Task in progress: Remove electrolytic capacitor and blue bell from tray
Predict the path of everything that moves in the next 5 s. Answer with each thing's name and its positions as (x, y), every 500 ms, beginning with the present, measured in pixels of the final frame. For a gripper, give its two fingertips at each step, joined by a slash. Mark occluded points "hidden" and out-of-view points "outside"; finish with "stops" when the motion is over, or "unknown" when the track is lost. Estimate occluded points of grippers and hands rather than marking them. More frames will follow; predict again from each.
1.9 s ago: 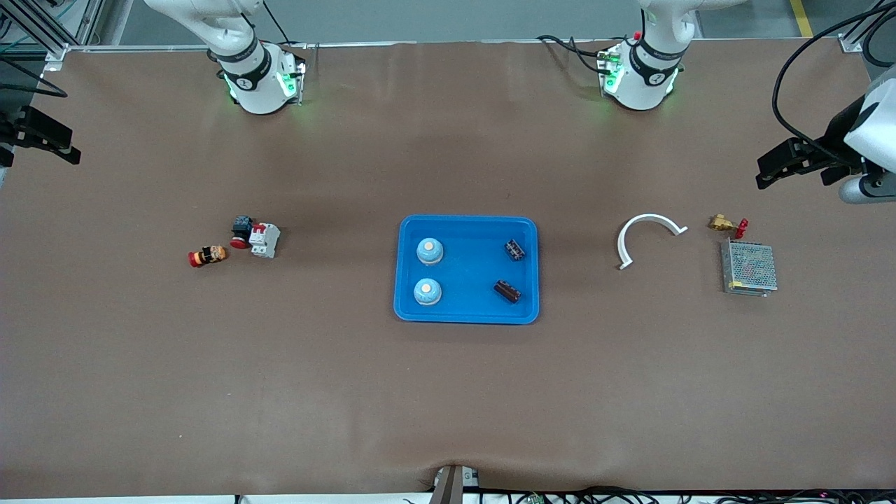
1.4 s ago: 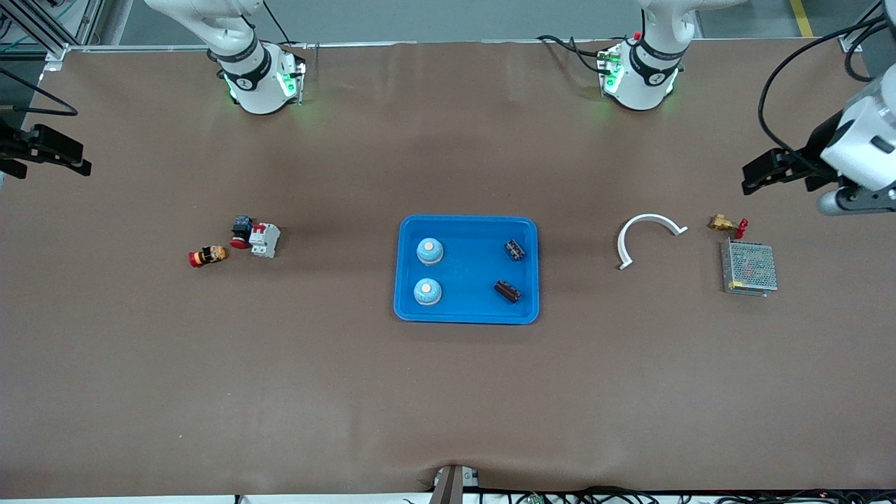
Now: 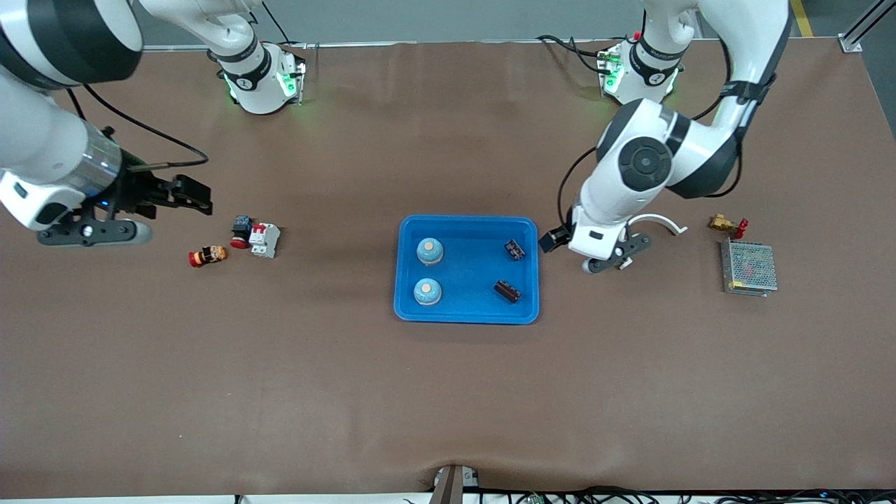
black electrolytic capacitor: (515, 249) (515, 249) hidden hidden hidden hidden hidden (625, 280) (695, 283) (693, 281) (687, 274)
robot's left gripper: (551, 247)/(587, 229) (517, 248)/(545, 231) (504, 249)/(526, 233) (501, 250)/(518, 237) (502, 251)/(515, 241) (503, 254)/(513, 246) (537, 266)/(550, 259) (632, 283)/(647, 278) (693, 281)/(708, 277) (684, 280)/(698, 277) (678, 276)/(691, 273)
robot's right gripper: (158, 213)/(210, 210) (223, 228)/(273, 224) (264, 237)/(312, 232) (290, 247)/(335, 241) (311, 262)/(355, 256) (347, 261)/(390, 258) (357, 262)/(399, 258) (385, 254)/(424, 251) (410, 243)/(448, 241) stops

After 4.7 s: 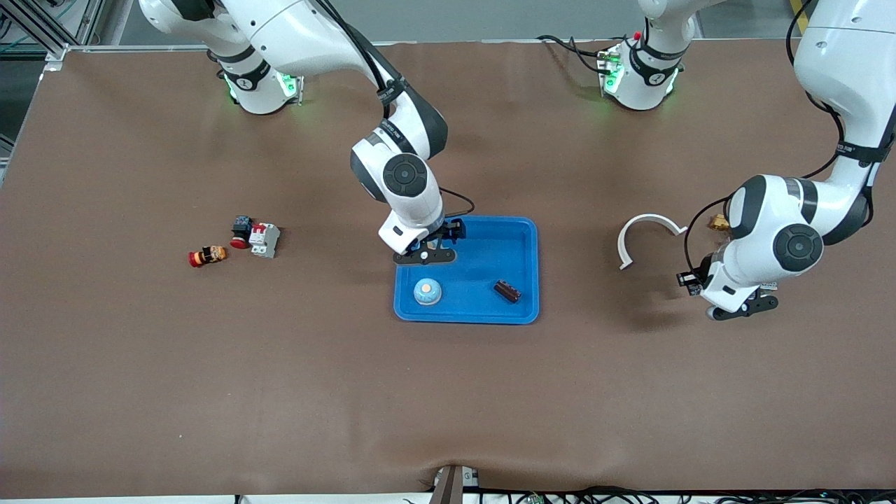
light blue bell: hidden hidden hidden hidden hidden hidden hidden hidden hidden (294, 273) (212, 291)
black electrolytic capacitor: (689, 280) (685, 269) (686, 263) stops
robot's left gripper: (684, 280)/(698, 277) (676, 269)/(688, 265) (686, 260)/(697, 255) (680, 259)/(691, 253) (675, 269)/(704, 253) (678, 286)/(713, 270) (677, 287)/(718, 272) (698, 287)/(745, 276) (715, 284)/(764, 274) stops
robot's right gripper: (416, 242)/(453, 239) (413, 246)/(450, 244) (410, 250)/(446, 248) (410, 251)/(446, 249) (412, 252)/(447, 250) (413, 253)/(448, 250) (417, 254)/(443, 253) (419, 255)/(443, 254) (400, 249)/(427, 248) (293, 273)/(323, 264) (191, 303)/(218, 285)

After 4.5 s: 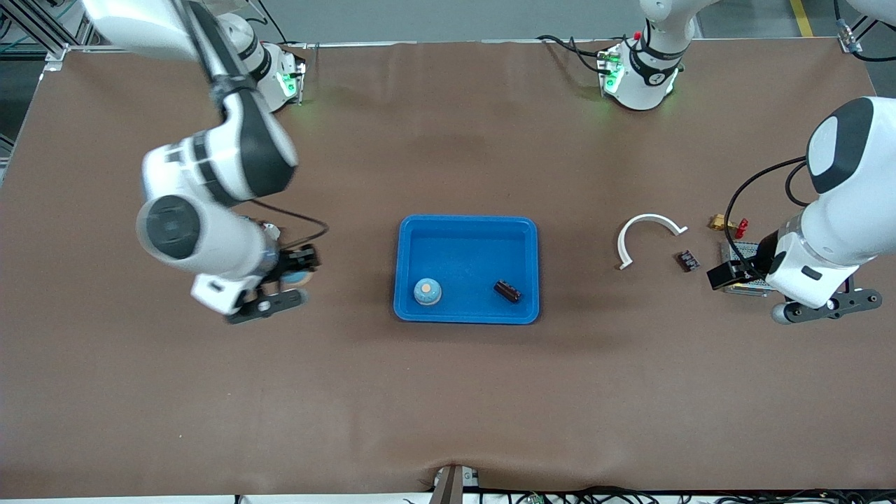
light blue bell: (294, 273) (206, 293) (195, 311) (196, 329) (198, 337) stops
robot's left gripper: (715, 284)/(765, 274) (719, 283)/(769, 273) (719, 280)/(770, 270) (736, 275)/(788, 264) (746, 237)/(804, 229) (766, 191)/(826, 186) (769, 179)/(829, 174) (767, 175)/(827, 171) (763, 170)/(823, 167) (764, 166)/(824, 164) (759, 163)/(820, 162)
robot's right gripper: (284, 275)/(314, 266) (188, 303)/(214, 285) (167, 329)/(190, 308) (184, 345)/(205, 325) (188, 348)/(207, 328) (190, 352)/(209, 332) (190, 353)/(210, 333) (191, 353)/(211, 334) (192, 353)/(211, 333) (182, 358)/(210, 329) (187, 353)/(217, 326)

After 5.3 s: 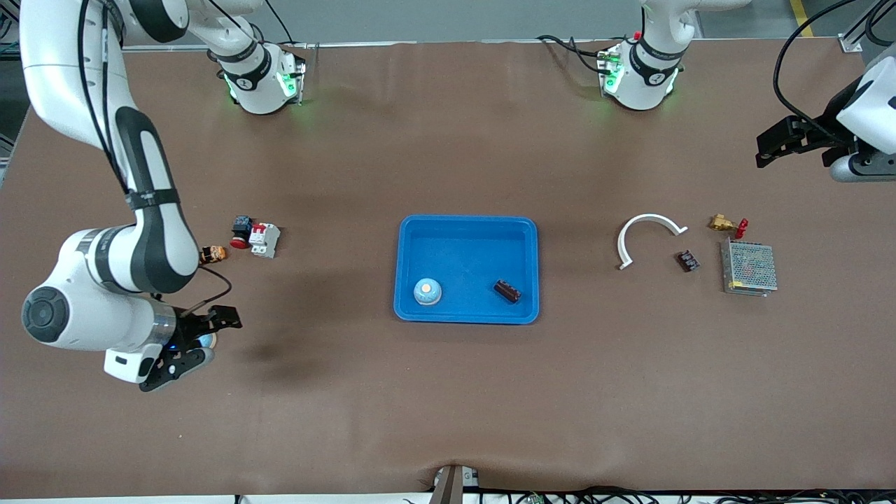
robot's left gripper: (760, 163)/(821, 162) (760, 163)/(821, 162) (759, 163)/(820, 162) (759, 163)/(820, 162) (742, 182)/(799, 181) (684, 223)/(736, 219) (599, 258)/(644, 247) (531, 275)/(568, 257) (503, 286)/(526, 266) (494, 292)/(510, 274) (492, 289)/(506, 274)
robot's right gripper: (202, 344)/(238, 324) (241, 326)/(282, 318) (320, 301)/(361, 306) (364, 290)/(403, 299) (384, 290)/(422, 300) (395, 287)/(432, 295) (405, 286)/(441, 294) stops

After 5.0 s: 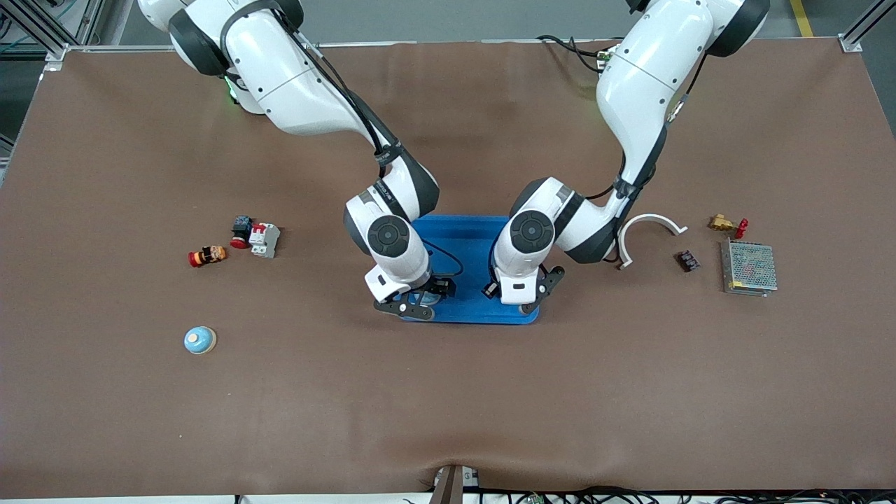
light blue bell: (427, 291) (427, 291) (427, 291) (428, 291) (428, 289) (402, 288) (336, 300) (277, 317) (243, 330) (242, 342) (239, 348)
dark brown electrolytic capacitor: hidden hidden hidden (552, 295) (621, 303) (651, 298) (652, 291) stops
robot's left gripper: (492, 289)/(506, 274) (496, 287)/(504, 278) (500, 287)/(508, 278) (551, 290)/(561, 280) (623, 298)/(633, 289) (653, 295)/(663, 286) (645, 285)/(654, 277) (643, 294)/(665, 273) (672, 305)/(706, 281) (709, 291)/(754, 272) (731, 248)/(783, 232)
robot's right gripper: (409, 288)/(444, 294) (410, 288)/(443, 294) (416, 290)/(439, 294) (416, 290)/(440, 294) (417, 284)/(442, 288) (389, 281)/(416, 283) (320, 299)/(349, 297) (259, 321)/(287, 312) (227, 335)/(252, 320) (231, 353)/(251, 333) (226, 358)/(243, 337)

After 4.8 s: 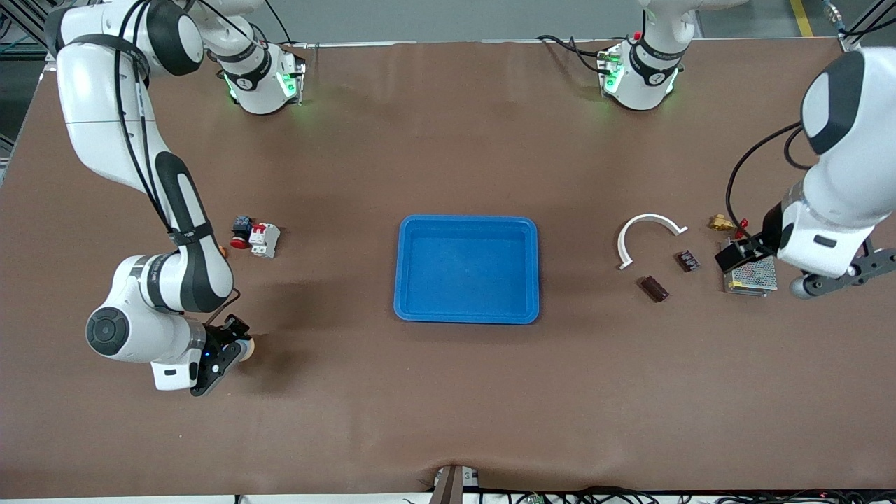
robot's left gripper: (726, 267)/(776, 249) (738, 222)/(794, 208) (758, 190)/(817, 183) (765, 179)/(824, 173) (765, 179)/(824, 173) (763, 178)/(821, 173) stops
robot's right gripper: (227, 358)/(246, 338) (226, 361)/(243, 340) (227, 362)/(244, 340) (227, 363)/(246, 339) (220, 366)/(247, 336) (209, 347)/(243, 323) (190, 302)/(235, 281) (148, 245)/(199, 231) (120, 202)/(175, 190) (71, 167)/(126, 162) (54, 153)/(107, 151)

